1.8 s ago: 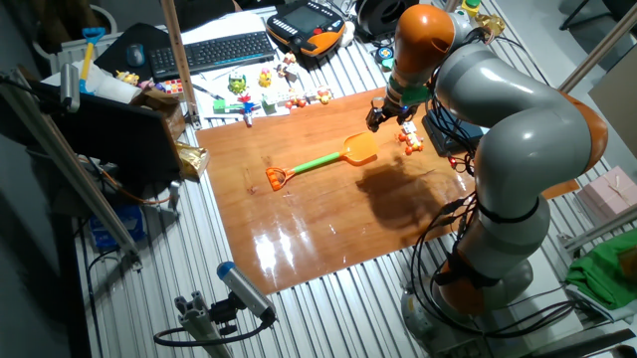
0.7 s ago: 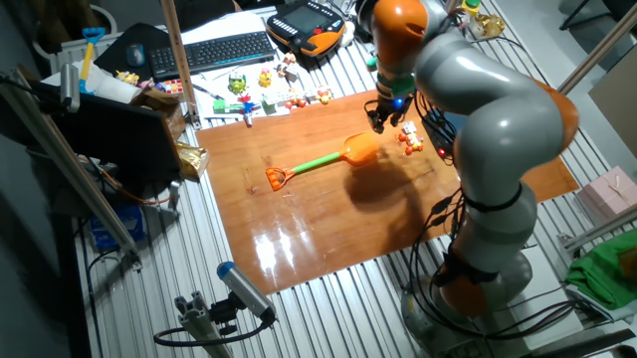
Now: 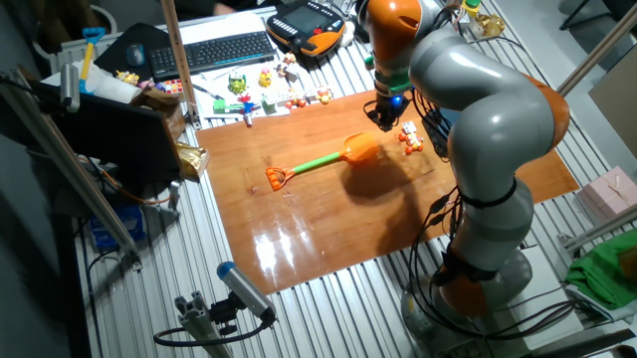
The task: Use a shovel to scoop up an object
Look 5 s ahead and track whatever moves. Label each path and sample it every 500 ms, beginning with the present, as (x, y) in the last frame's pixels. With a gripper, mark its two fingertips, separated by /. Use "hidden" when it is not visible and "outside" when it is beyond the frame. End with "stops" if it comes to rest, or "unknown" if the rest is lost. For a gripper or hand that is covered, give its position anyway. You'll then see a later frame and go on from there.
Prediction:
robot gripper: (384, 130)/(388, 128) (384, 130)/(388, 128) (384, 130)/(388, 129) (384, 130)/(388, 129) (375, 130)/(379, 129) (356, 131)/(361, 129) (338, 137)/(344, 136) (329, 142)/(337, 145) (325, 144)/(333, 149) (322, 144)/(329, 152) (319, 145)/(326, 155)

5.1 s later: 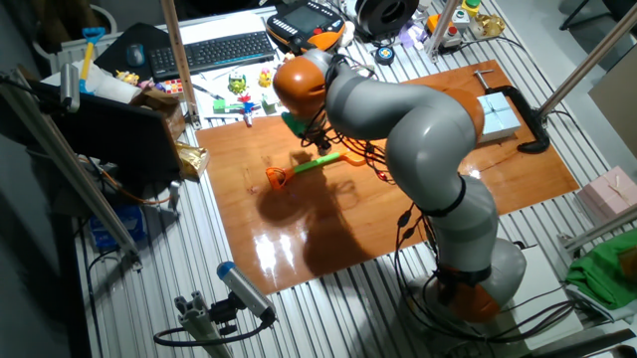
orange toy shovel with green shaft: (323, 160) (323, 160) (323, 160) (323, 160) (323, 160) (323, 161) (324, 160) (328, 156) (334, 151) (342, 153) (351, 156)
robot gripper: (318, 145)/(325, 155) (317, 149)/(324, 161) (316, 152)/(323, 167) (315, 155)/(321, 171) (315, 157)/(321, 172) (317, 160)/(321, 170) (319, 159)/(322, 166) (324, 154)/(327, 161) (332, 148)/(335, 155) (340, 150)/(343, 157) (349, 153)/(352, 160)

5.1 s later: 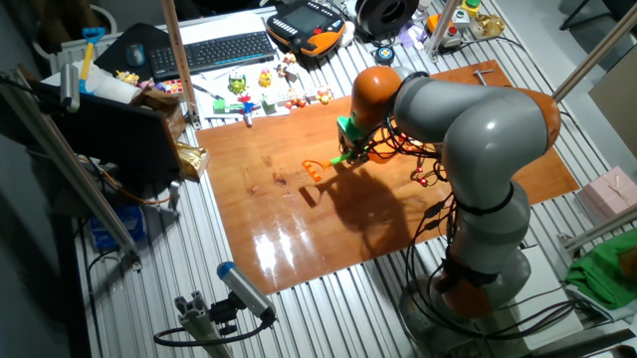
orange toy shovel with green shaft: (352, 156) (352, 156) (353, 155) (358, 152) (365, 153) (372, 154) (379, 152) (385, 150) (387, 151) (389, 151) (383, 150)
robot gripper: (350, 153)/(353, 160) (350, 153)/(352, 160) (351, 152)/(353, 159) (358, 149)/(360, 156) (364, 151)/(366, 158) (371, 151)/(373, 158) (378, 149)/(380, 156) (383, 147)/(386, 154) (385, 148)/(388, 155) (387, 148)/(390, 155) (381, 147)/(384, 154)

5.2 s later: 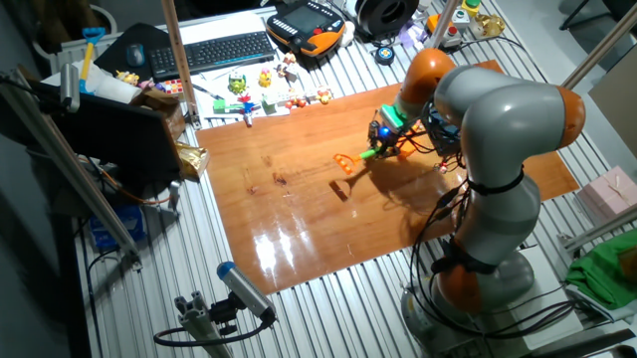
orange toy shovel with green shaft: (381, 150) (373, 149) (367, 146) (364, 143) (364, 141) (363, 139) (365, 139) (367, 139) (369, 142) (370, 144) (363, 143)
robot gripper: (379, 147)/(382, 154) (371, 146)/(374, 153) (365, 142)/(367, 149) (362, 139)/(364, 146) (362, 137)/(364, 144) (362, 135)/(364, 142) (364, 135)/(366, 142) (366, 136)/(368, 143) (368, 138)/(370, 145) (369, 140)/(371, 147) (361, 140)/(363, 147)

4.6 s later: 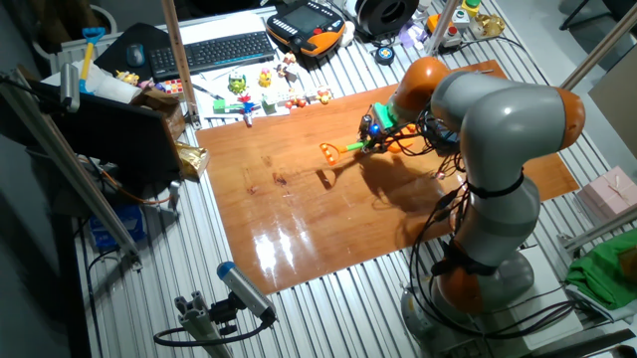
orange toy shovel with green shaft: (369, 145) (361, 142) (356, 141) (361, 136) (367, 132) (371, 130) (368, 132) (366, 133) (368, 130) (373, 131) (376, 133)
robot gripper: (368, 141)/(370, 148) (359, 139)/(361, 146) (354, 137)/(357, 144) (358, 133)/(362, 140) (363, 130)/(367, 136) (366, 129)/(371, 135) (364, 130)/(368, 136) (362, 131)/(366, 136) (363, 129)/(368, 134) (368, 130)/(373, 135) (371, 132)/(376, 137)

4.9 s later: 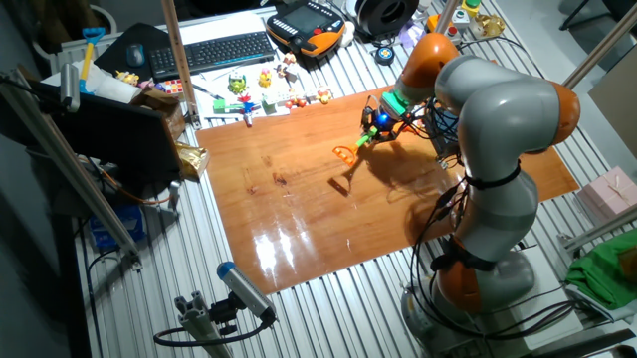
orange toy shovel with green shaft: (376, 132) (377, 136) (378, 139) (378, 142) (379, 147) (377, 148) (369, 146) (360, 144) (358, 143) (358, 139) (362, 135)
robot gripper: (371, 131)/(376, 136) (372, 135)/(377, 140) (373, 138)/(378, 144) (373, 141)/(378, 147) (374, 146)/(379, 152) (373, 147)/(377, 152) (366, 144)/(369, 150) (358, 140)/(361, 147) (356, 139)/(357, 146) (356, 136)/(357, 143) (360, 132)/(361, 139)

